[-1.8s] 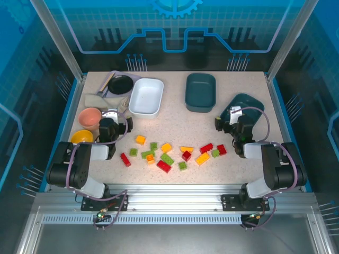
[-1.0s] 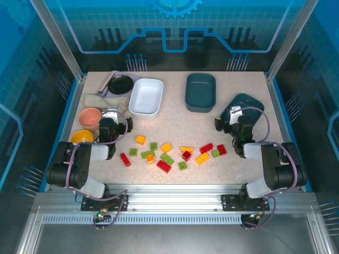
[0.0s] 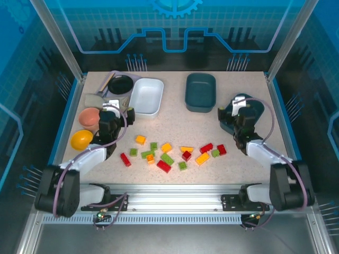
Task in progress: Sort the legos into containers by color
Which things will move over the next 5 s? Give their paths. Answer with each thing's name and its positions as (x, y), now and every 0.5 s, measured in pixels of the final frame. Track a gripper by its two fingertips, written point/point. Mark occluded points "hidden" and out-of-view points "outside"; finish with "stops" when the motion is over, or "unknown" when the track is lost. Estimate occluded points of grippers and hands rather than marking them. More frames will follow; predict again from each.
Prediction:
red square brick: (221, 150) (221, 150) (221, 150) (221, 150) (221, 149) (229, 133) (238, 116) (236, 120) (237, 121) (232, 116) (227, 111)
dark teal container: (242, 115) (242, 115) (242, 115) (242, 115) (242, 115) (242, 115) (242, 115) (242, 115) (242, 115) (234, 110) (227, 104)
dark teal container: (200, 93) (200, 93) (200, 93) (200, 93) (200, 93) (200, 93) (200, 93) (200, 93) (200, 93) (197, 92) (193, 91)
robot's left gripper: (110, 109)/(129, 109) (107, 90)/(124, 79) (149, 138)/(167, 135) (152, 141)/(170, 138) (152, 140)/(170, 138) (152, 137)/(170, 134) (160, 116)/(177, 110) (157, 115)/(174, 108) (152, 112)/(168, 105) (148, 117)/(164, 109) (143, 122)/(159, 115)
robot's right gripper: (223, 108)/(242, 106) (232, 87)/(248, 94) (220, 146)/(234, 158) (217, 140)/(226, 155) (218, 145)/(224, 155) (223, 128)/(228, 135) (235, 114)/(242, 120) (231, 114)/(243, 122) (231, 97)/(238, 103) (228, 102)/(230, 103) (214, 96)/(215, 96)

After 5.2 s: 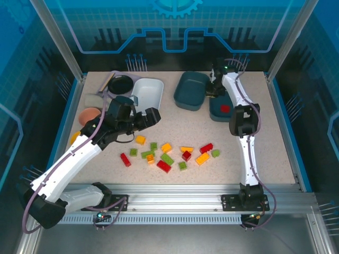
red square brick: (225, 108) (212, 110) (212, 110) hidden hidden hidden hidden (213, 112) stops
dark teal container: (224, 102) (210, 104) stops
dark teal container: (192, 91) (179, 91) (179, 91) (179, 95) (179, 100) stops
yellow square brick: (140, 140) (140, 140) (140, 140) (140, 140) (140, 140) (141, 140) (141, 140) (140, 137) (141, 126) (145, 111) (146, 107)
robot's left gripper: (141, 123)/(158, 116) (138, 126)/(154, 119) (133, 129)/(150, 121) (128, 131)/(145, 123) (126, 136)/(143, 127) (127, 149)/(140, 139) (136, 146)/(145, 136) (138, 141)/(142, 136) (136, 112)/(140, 107) (141, 108)/(147, 104) (141, 104)/(152, 96)
robot's right gripper: (208, 96)/(209, 97) (193, 101)/(200, 102) (175, 94)/(181, 96) (173, 104)/(178, 106) (173, 114)/(179, 115) (164, 120)/(178, 116) (168, 135)/(181, 129) (167, 136)/(179, 130) (171, 123)/(184, 120) (191, 114)/(204, 117) (213, 140)/(225, 147)

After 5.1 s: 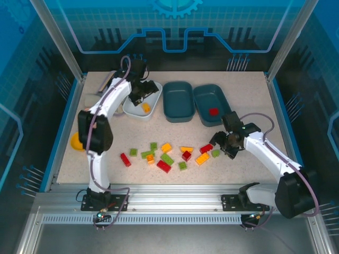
small green brick: (215, 153) (215, 153) (215, 156) (214, 157) (197, 130) (180, 109) (175, 109) stops
long red brick: (206, 148) (206, 148) (206, 148) (206, 148) (206, 148) (206, 148) (206, 148) (206, 148) (206, 148) (208, 128) (209, 113)
robot's left gripper: (141, 102)/(155, 93) (153, 137)/(168, 131) (150, 142)/(165, 136) (150, 142)/(165, 136) (141, 138)/(156, 131) (129, 146)/(144, 136) (116, 161)/(129, 148) (125, 157)/(138, 145) (149, 148)/(162, 141) (151, 145)/(164, 138) (153, 125)/(166, 116)
robot's right gripper: (214, 144)/(225, 153) (215, 150)/(221, 158) (215, 153)/(218, 159) (212, 154)/(216, 161) (210, 133)/(213, 136) (174, 102)/(177, 103) (170, 102)/(179, 104) (193, 127)/(207, 130) (204, 143)/(214, 151) (209, 142)/(212, 145) (209, 94)/(212, 96)

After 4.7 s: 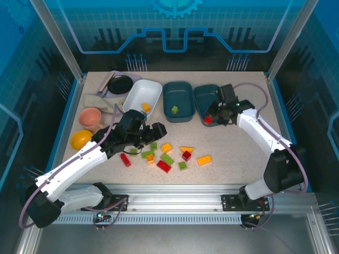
long red brick: (209, 119) (208, 110) (208, 103) (208, 103) (208, 103) (208, 103) hidden (208, 103) stops
yellow square brick: (166, 148) (166, 148) (166, 148) (166, 148) (166, 148) (157, 131) (141, 106) (137, 110) stops
robot's left gripper: (151, 139)/(165, 132) (150, 122)/(162, 113) (143, 135)/(156, 125) (158, 147)/(172, 139) (162, 151)/(171, 147) (158, 136)/(166, 133) (135, 108)/(142, 103) (133, 112)/(143, 106) (123, 109)/(137, 99) (119, 147)/(131, 135) (124, 154)/(134, 142)
robot's right gripper: (209, 115)/(213, 117) (207, 97)/(210, 99) (203, 93)/(213, 97) (191, 133)/(205, 134) (194, 137)/(208, 137) (193, 134)/(207, 135) (177, 123)/(190, 123) (169, 133)/(182, 131) (151, 147)/(165, 144) (151, 147)/(160, 147) (156, 141)/(162, 141)

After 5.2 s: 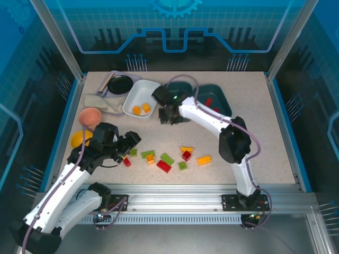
yellow square brick: (150, 159) (150, 159) (150, 159) (150, 159) (148, 151) (141, 113) (139, 97) stops
red square brick: (186, 156) (186, 156) (186, 156) (186, 156) (186, 156) (186, 156) (186, 156) (186, 156) (190, 149) (198, 133) (206, 117)
robot's left gripper: (129, 151)/(139, 140) (129, 149)/(139, 138) (133, 158)/(145, 147) (142, 165)/(156, 158) (147, 159)/(153, 157) (138, 114)/(143, 110) (137, 100)/(142, 96) (136, 104)/(145, 97) (139, 107)/(151, 98) (137, 149)/(148, 140) (144, 151)/(153, 142)
robot's right gripper: (166, 121)/(171, 121) (178, 111)/(184, 111) (171, 107)/(183, 106) (177, 147)/(189, 143) (179, 149)/(190, 145) (169, 131)/(181, 128) (171, 128)/(184, 127) (181, 150)/(195, 153) (181, 154)/(193, 159) (184, 154)/(189, 156) (204, 117)/(209, 119)

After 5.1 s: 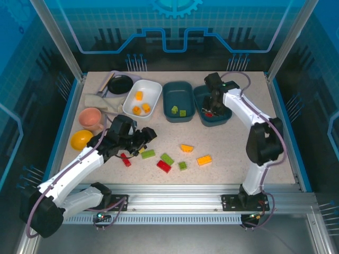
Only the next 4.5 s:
yellow sloped brick: (186, 148) (186, 148) (186, 148) (186, 148) (186, 148) (180, 141) (156, 116) (140, 103) (136, 104) hidden
robot's left gripper: (146, 147)/(156, 137) (145, 146)/(155, 137) (153, 146)/(162, 136) (182, 157)/(189, 144) (187, 154)/(190, 145) (184, 150)/(186, 146) (147, 112)/(150, 108) (136, 106)/(139, 103) (134, 106)/(141, 101) (136, 106)/(148, 96)
robot's right gripper: (207, 112)/(211, 114) (206, 116)/(213, 119) (204, 109)/(215, 111) (203, 145)/(215, 143) (211, 149)/(223, 147) (210, 150)/(222, 147) (189, 146)/(200, 143) (181, 141)/(192, 139) (181, 144)/(192, 142) (179, 163)/(191, 158)

